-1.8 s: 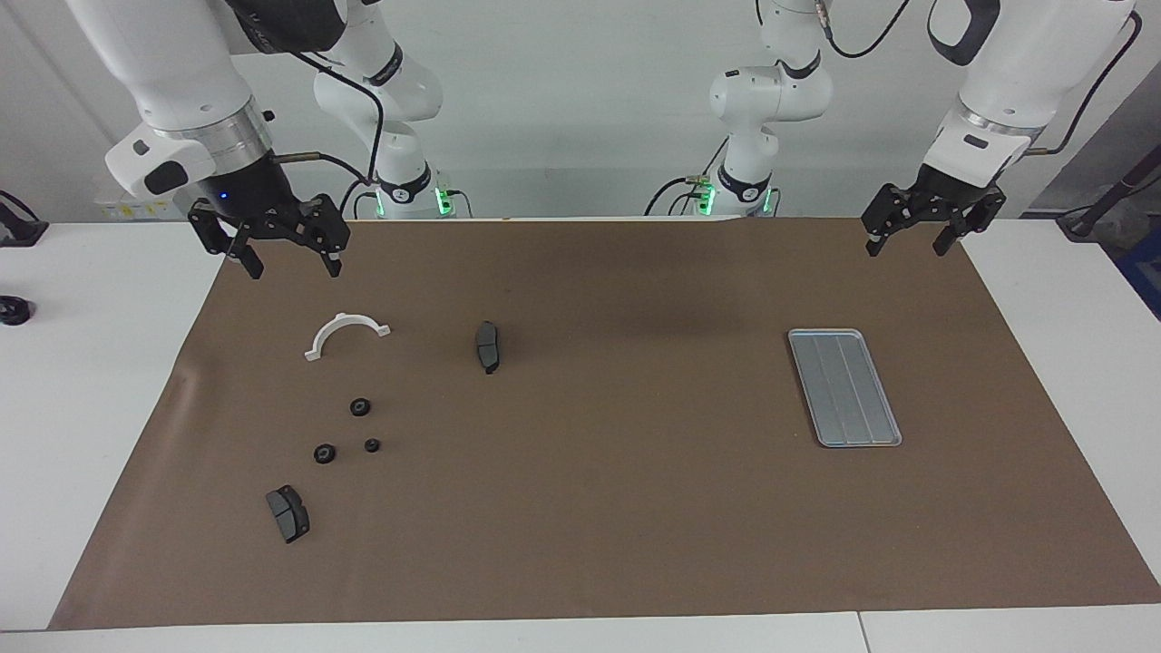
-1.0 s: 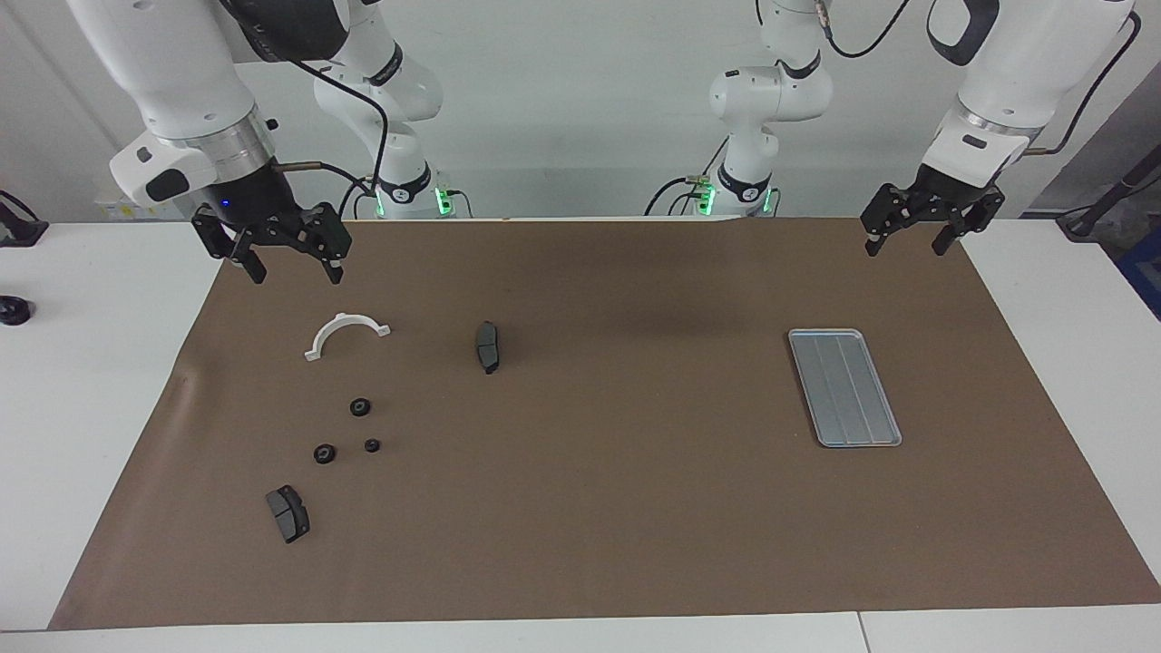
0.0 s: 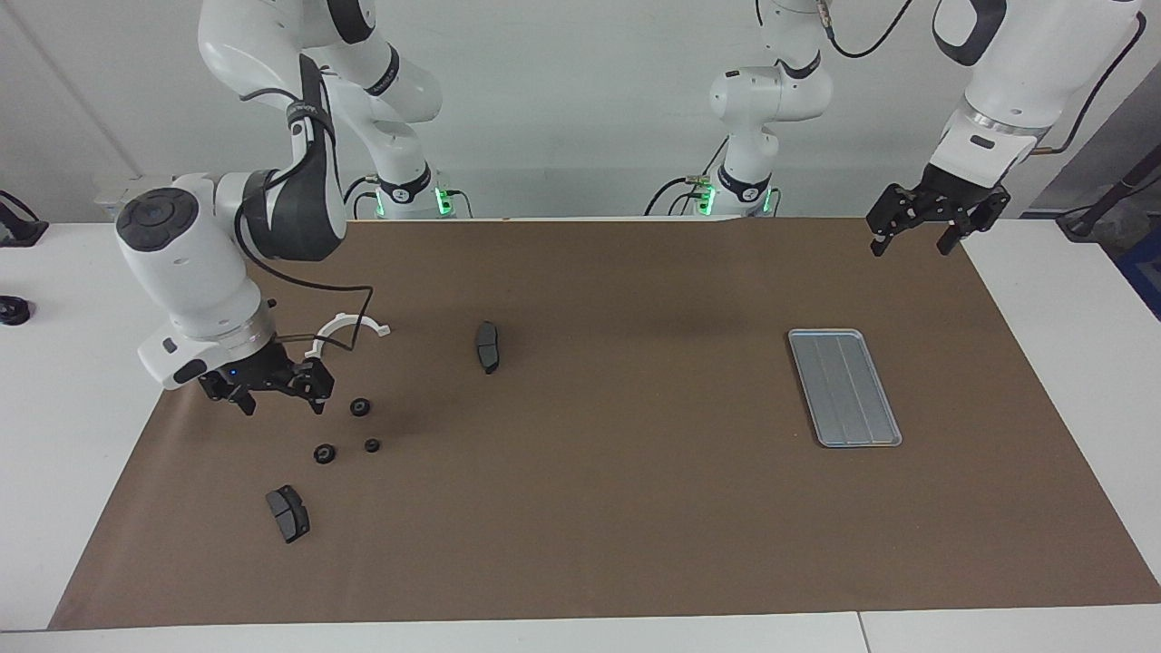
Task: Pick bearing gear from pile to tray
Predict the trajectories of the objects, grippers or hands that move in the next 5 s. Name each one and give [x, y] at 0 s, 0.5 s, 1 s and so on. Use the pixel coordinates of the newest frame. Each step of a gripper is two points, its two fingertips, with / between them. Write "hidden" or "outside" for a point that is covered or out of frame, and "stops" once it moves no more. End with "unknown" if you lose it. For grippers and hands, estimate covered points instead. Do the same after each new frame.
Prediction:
black bearing gear: [325, 453] [325, 453] [325, 453] [325, 453] [325, 453] [325, 453] [323, 453] [327, 451] [372, 442] [476, 418] [560, 394]
robot's right gripper: [253, 409]/[318, 408] [261, 440]/[320, 440] [275, 448]/[327, 448] [291, 451]/[337, 450] [300, 456]/[338, 455] [302, 455]/[337, 455] [310, 454]/[335, 453] [312, 454]/[332, 453] [343, 443]/[365, 441] [474, 414]/[496, 414] [586, 386]/[607, 385]

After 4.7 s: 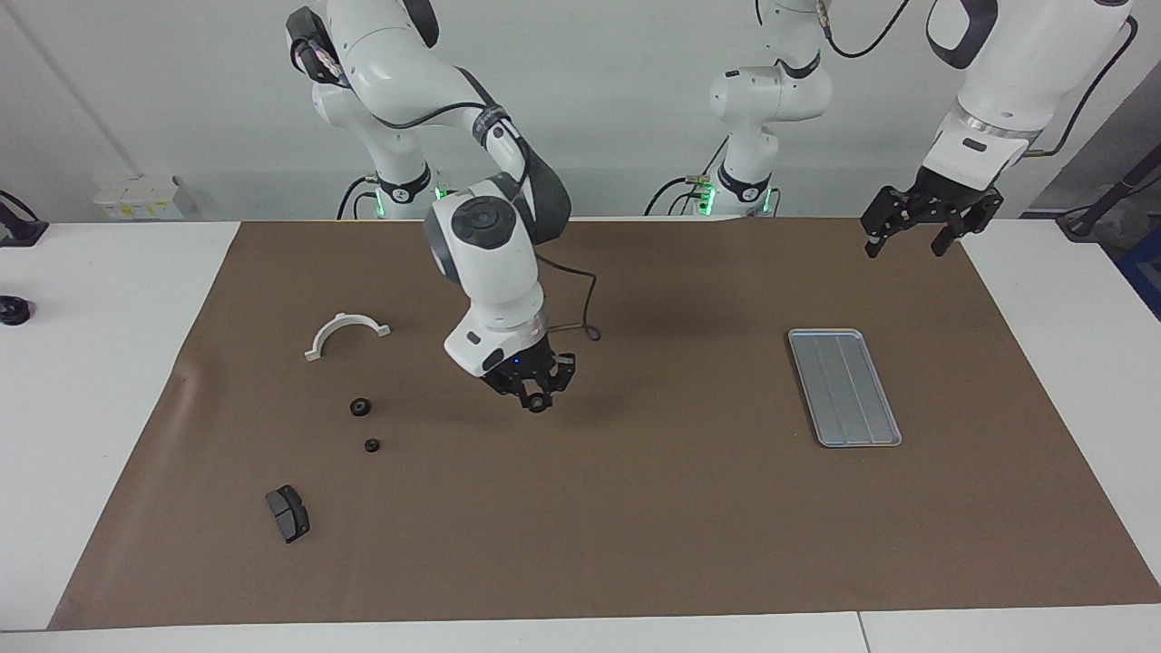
black bearing gear: [537, 403] [577, 387] [618, 371] [629, 368] stops
robot's left gripper: [876, 252]/[937, 250] [876, 258]/[938, 256] [873, 259]/[935, 257] [868, 267]/[931, 266] [805, 292]/[865, 291] [711, 325]/[766, 324] [645, 352]/[695, 349] [603, 369]/[650, 366] [606, 372]/[644, 370] [609, 375]/[643, 374] [621, 379]/[638, 378]
robot's right gripper: [528, 404]/[549, 403] [616, 376]/[636, 374] [630, 368]/[648, 367] [618, 369]/[639, 368] [601, 372]/[639, 372] [466, 412]/[510, 413] [346, 429]/[393, 430] [299, 432]/[343, 431] [332, 420]/[371, 418] [344, 406]/[378, 404] [347, 406]/[378, 404]

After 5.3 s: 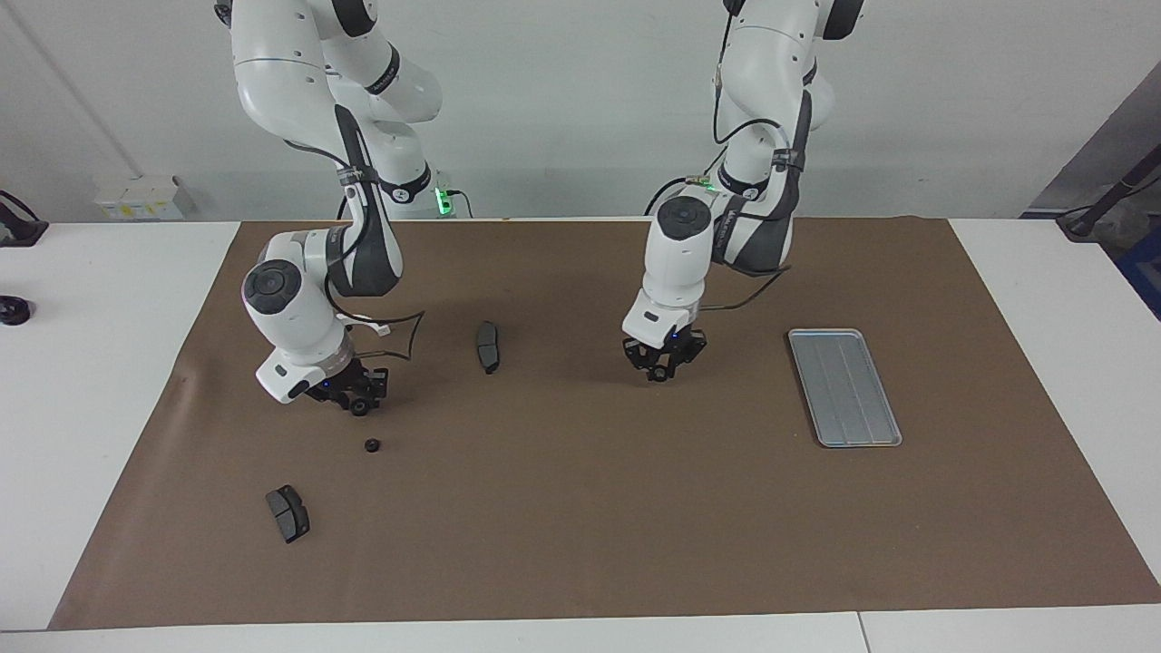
black bearing gear: [660, 372] [766, 380] [835, 373] [850, 370] stops
black bearing gear: [359, 406] [359, 406] [359, 406] [359, 406] [376, 409] [467, 394] [569, 364] [597, 370] [613, 382] [620, 388] [620, 388]
robot's left gripper: [651, 378]/[669, 375] [765, 388]/[781, 382] [834, 380]/[851, 375] [847, 373]/[867, 368] [843, 366]/[892, 359] [836, 323]/[894, 320] [867, 279]/[932, 276] [863, 279]/[926, 276] [859, 278]/[922, 275] [846, 290]/[909, 289] [725, 345]/[782, 344]
robot's right gripper: [346, 406]/[375, 404] [351, 400]/[373, 399] [355, 399]/[368, 398] [355, 399]/[368, 398] [364, 402]/[378, 401] [461, 389]/[476, 388] [566, 357]/[580, 356] [626, 363]/[639, 362] [615, 377]/[635, 376] [551, 395]/[588, 395] [405, 429]/[444, 428]

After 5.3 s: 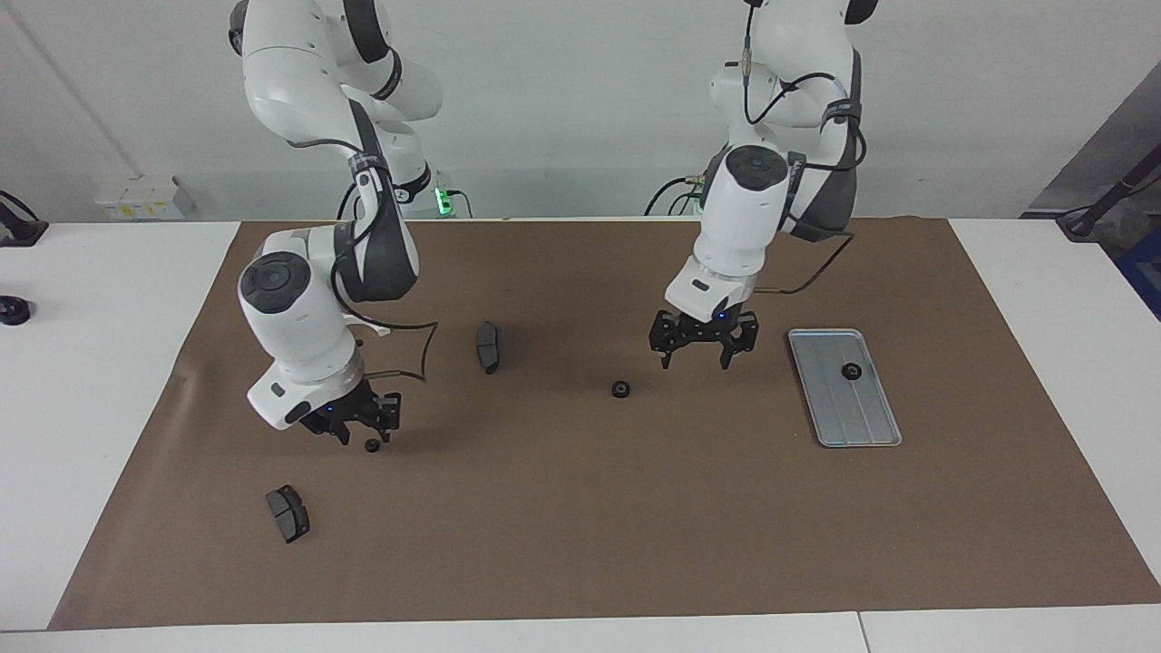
black bearing gear: [620, 388] [620, 388] [620, 388] [635, 388] [699, 385] [779, 376] [810, 369] [818, 365] stops
small black bearing gear: [372, 444] [372, 444] [372, 444] [372, 444] [372, 444] [372, 444] [435, 424] [529, 393] [597, 379] [620, 379] [617, 383]
robot's left gripper: [669, 366]/[723, 365] [613, 396]/[662, 396] [601, 389]/[642, 391] [618, 391]/[636, 391] [688, 388]/[707, 385] [778, 381]/[795, 376] [815, 368]/[830, 363] [810, 365]/[840, 356] [824, 359]/[872, 352] [862, 333]/[922, 328] [888, 288]/[953, 284]
robot's right gripper: [348, 440]/[386, 438] [324, 443]/[357, 440] [343, 446]/[374, 443] [358, 446]/[385, 442] [363, 444]/[379, 442] [364, 444]/[378, 443] [397, 431]/[410, 430] [515, 396]/[529, 396] [605, 375]/[618, 375] [614, 379]/[626, 379] [605, 378]/[630, 379]

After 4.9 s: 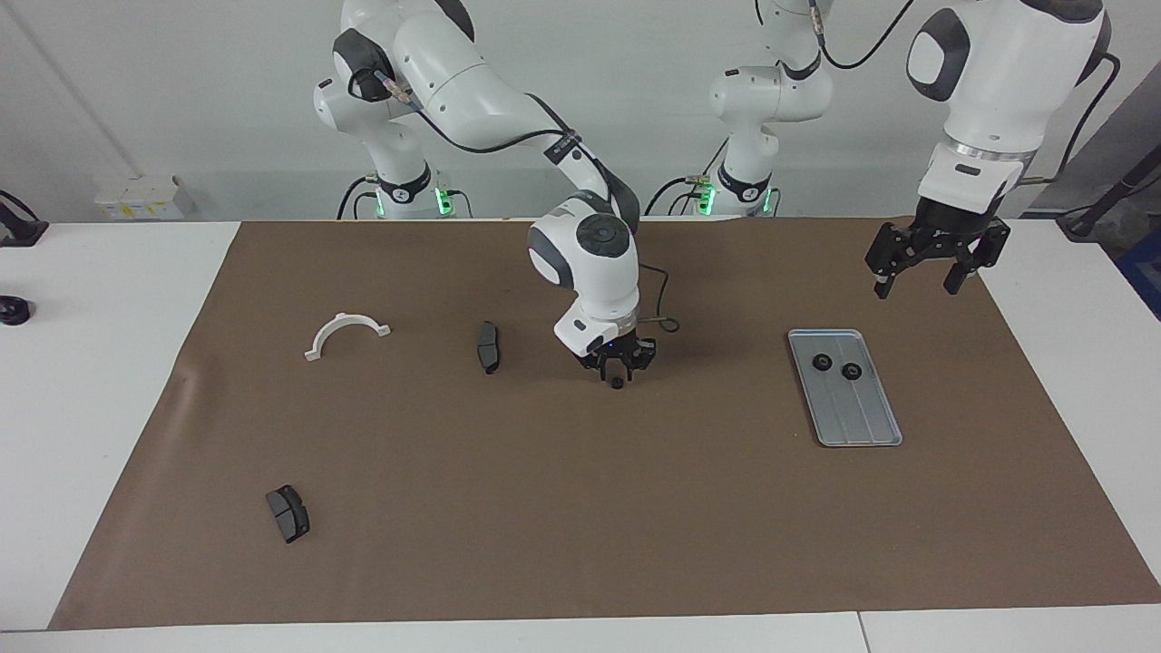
small black bearing gear: [617, 383] [617, 383] [617, 383] [617, 383] [617, 383] [617, 383] [621, 384] [669, 390] [793, 395] [869, 397] [855, 404]
robot's left gripper: [886, 293]/[951, 289] [861, 292]/[926, 290] [733, 350]/[793, 349] [633, 378]/[687, 378] [602, 383]/[650, 384] [599, 378]/[633, 379] [613, 382]/[624, 382] [661, 391]/[673, 389] [789, 395]/[800, 393] [866, 395]/[878, 394] [856, 399]/[876, 399]
robot's right gripper: [605, 378]/[629, 379] [558, 377]/[594, 379] [403, 323]/[447, 323] [222, 293]/[272, 294] [238, 304]/[290, 305] [227, 283]/[294, 284] [275, 277]/[343, 276] stops

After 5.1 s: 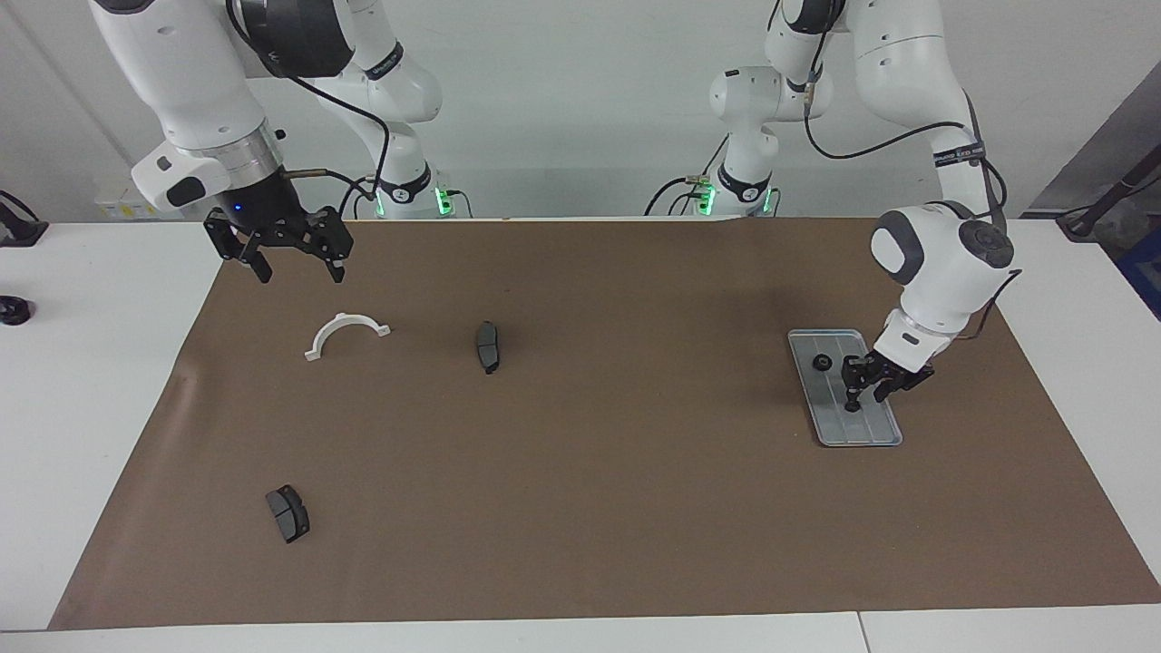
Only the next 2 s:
robot's left gripper: [854, 398]/[879, 399] [868, 375]/[922, 376] [911, 284]/[974, 288] [924, 250]/[990, 254] [910, 233]/[971, 234]

